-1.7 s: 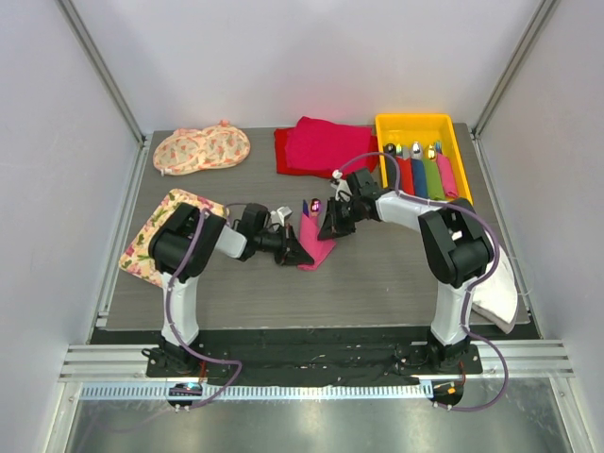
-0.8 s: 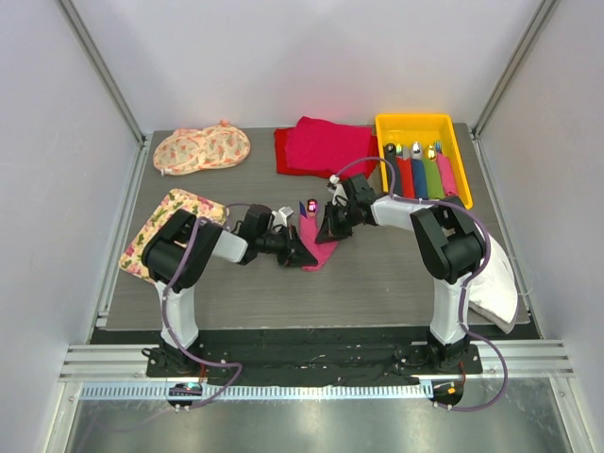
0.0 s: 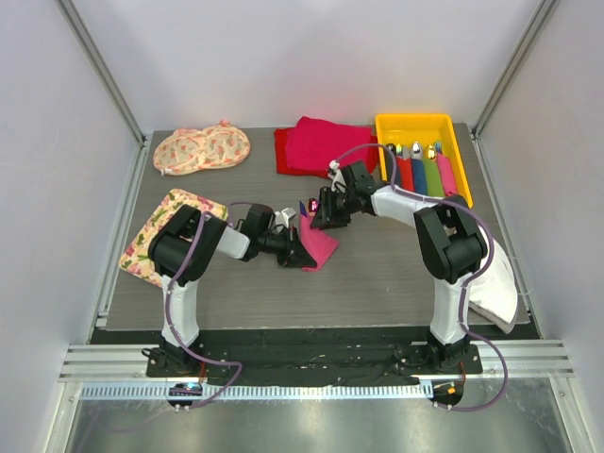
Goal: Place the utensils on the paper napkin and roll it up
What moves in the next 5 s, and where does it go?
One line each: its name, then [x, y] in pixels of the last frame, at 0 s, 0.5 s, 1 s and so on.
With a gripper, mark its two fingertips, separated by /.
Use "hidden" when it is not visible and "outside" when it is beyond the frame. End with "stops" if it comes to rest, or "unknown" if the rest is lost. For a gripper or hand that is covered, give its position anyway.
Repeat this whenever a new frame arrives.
pink paper napkin: [316, 243] [316, 243] [316, 243] [316, 243] [318, 241] [317, 224] [312, 206] [301, 218] [298, 223] stops
iridescent purple spoon: [311, 231] [311, 231] [311, 231] [311, 231] [311, 230] [307, 212] [298, 194] [285, 205] [281, 209] stops
iridescent blue knife: [306, 234] [306, 234] [306, 234] [306, 234] [308, 233] [304, 215] [295, 196] [281, 207] [277, 211] stops
robot's left gripper: [316, 266]/[316, 265] [316, 266]/[316, 265] [316, 266]/[316, 265] [312, 261]/[316, 258] [256, 188]/[278, 190] [233, 191]/[257, 195] [253, 198]/[267, 209] [279, 211]/[285, 233] [279, 204]/[286, 224] [281, 198]/[287, 219] [282, 195]/[285, 211]
robot's right gripper: [312, 227]/[321, 228] [308, 224]/[320, 225] [310, 228]/[314, 229] [312, 229]/[312, 229] [313, 225]/[313, 225] [310, 217]/[310, 217] [300, 187]/[300, 187] [287, 200]/[287, 200] [284, 203]/[284, 203] stops

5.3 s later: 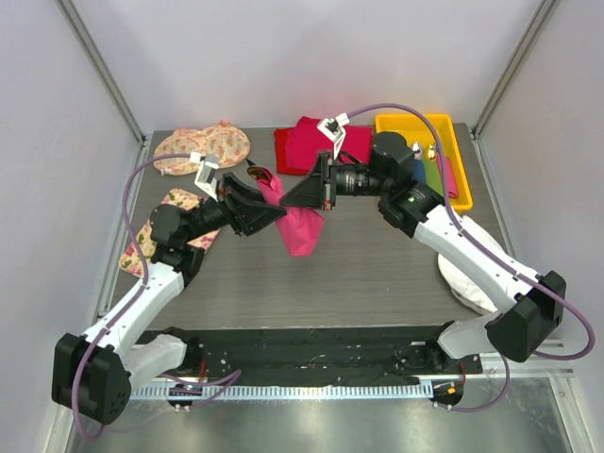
pink paper napkin: [295, 218] [298, 220] [295, 216] [295, 214] [292, 212] [287, 210] [293, 209] [298, 206] [299, 205] [295, 205] [294, 205]
iridescent purple spoon: [278, 206] [281, 207] [281, 203] [281, 200] [283, 199] [286, 198] [287, 198] [290, 193] stops
iridescent blue knife: [274, 207] [274, 208] [274, 204] [274, 201] [274, 201] [277, 200] [279, 199] [281, 195] stops
robot's left gripper: [283, 199]/[285, 208] [285, 205]/[285, 206] [285, 199]/[285, 200] [285, 197]/[285, 198] [286, 195]/[286, 196] [290, 195]/[290, 196] [290, 195]/[290, 195] [294, 191]/[294, 191] stops
robot's right gripper: [280, 201]/[280, 201] [282, 199]/[282, 199] [305, 207]/[313, 191] [322, 215]/[324, 213] [315, 207]/[315, 207] [290, 215]/[290, 215] [319, 206]/[328, 199] [341, 200]/[349, 188] [302, 211]/[311, 200] [291, 214]/[301, 202] [287, 216]/[296, 203]

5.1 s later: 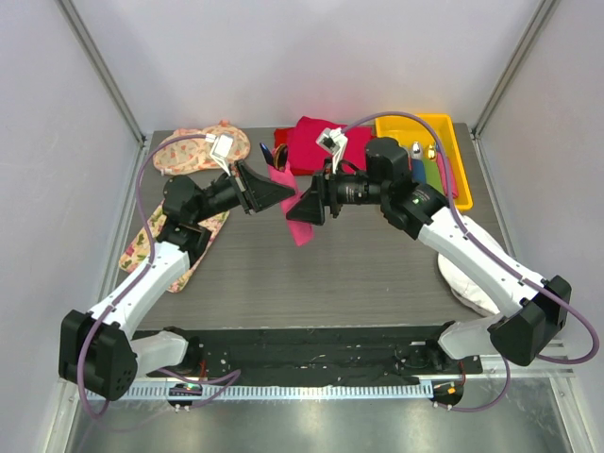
robot's right gripper: [287, 215]/[296, 203] [287, 213]/[298, 199] [284, 216]/[288, 210] [284, 213]/[285, 212] [287, 208]/[288, 208] [288, 208]/[288, 208] [288, 209]/[289, 208] [290, 223]/[296, 217] [292, 227]/[293, 226] [291, 228]/[301, 217] [288, 217]/[294, 211]

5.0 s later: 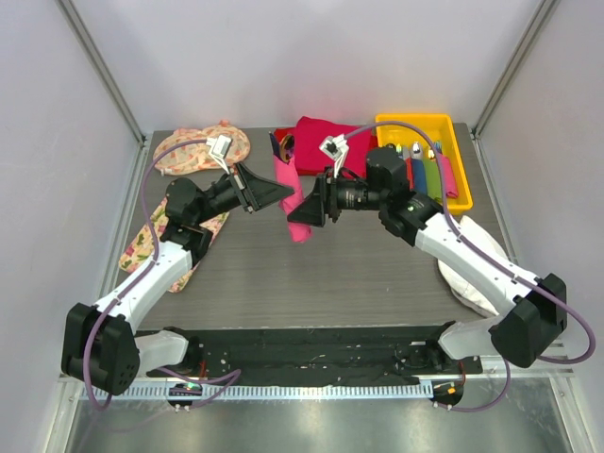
pink paper napkin: [292, 198] [293, 197] [294, 193] [294, 193] [294, 195] [294, 194] [295, 196] [297, 198] [300, 200] [301, 198] [304, 197]
iridescent purple spoon: [293, 184] [293, 184] [293, 181] [294, 180] [296, 181] [295, 180] [297, 182] [299, 184] [301, 186] [303, 185] [306, 183]
iridescent blue knife: [285, 186] [284, 185] [287, 181] [287, 181] [289, 183] [288, 181] [289, 182] [291, 184] [295, 186] stops
robot's left gripper: [292, 188]/[292, 188] [292, 188]/[293, 188] [291, 192]/[294, 193] [292, 193]/[292, 193] [292, 195]/[292, 195] [292, 195]/[292, 195] [294, 196]/[294, 197] [296, 198]/[296, 198] [299, 200]/[299, 200] stops
robot's right gripper: [288, 217]/[294, 210] [290, 214]/[291, 213] [291, 211]/[292, 210] [291, 210]/[292, 209] [299, 207]/[306, 200] [304, 199]/[304, 198] [298, 195]/[304, 190] [295, 188]/[301, 182] [293, 177]/[293, 177] [291, 184]/[296, 183] [293, 183]/[293, 183]

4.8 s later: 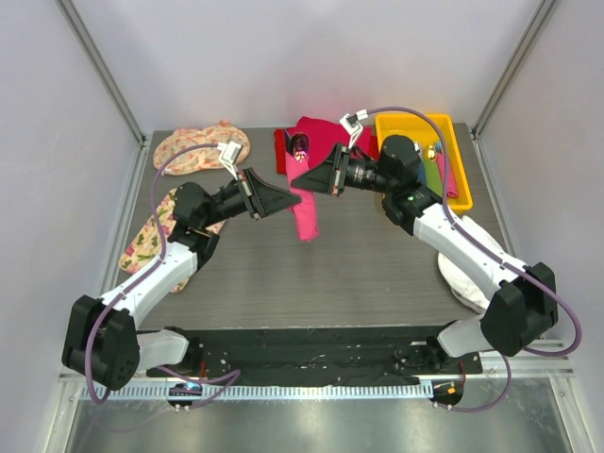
pink paper napkin: [302, 197] [309, 195] [357, 178] [390, 169] [400, 171] [397, 174] stops
iridescent purple spoon: [304, 183] [310, 182] [359, 165] [391, 157] [400, 160] [397, 164] [395, 167] stops
iridescent blue knife: [296, 184] [304, 183] [353, 167] [386, 158] [395, 162] [393, 165] [392, 168] stops
robot's right gripper: [293, 183]/[293, 183] [302, 181]/[302, 181] [346, 164]/[346, 164] [390, 154]/[390, 155] [393, 161]/[393, 162] [391, 164]/[391, 164] [390, 167]/[390, 168] [390, 169]/[390, 169] [388, 167]/[394, 170] [388, 167]/[396, 171] [391, 167]/[401, 170]

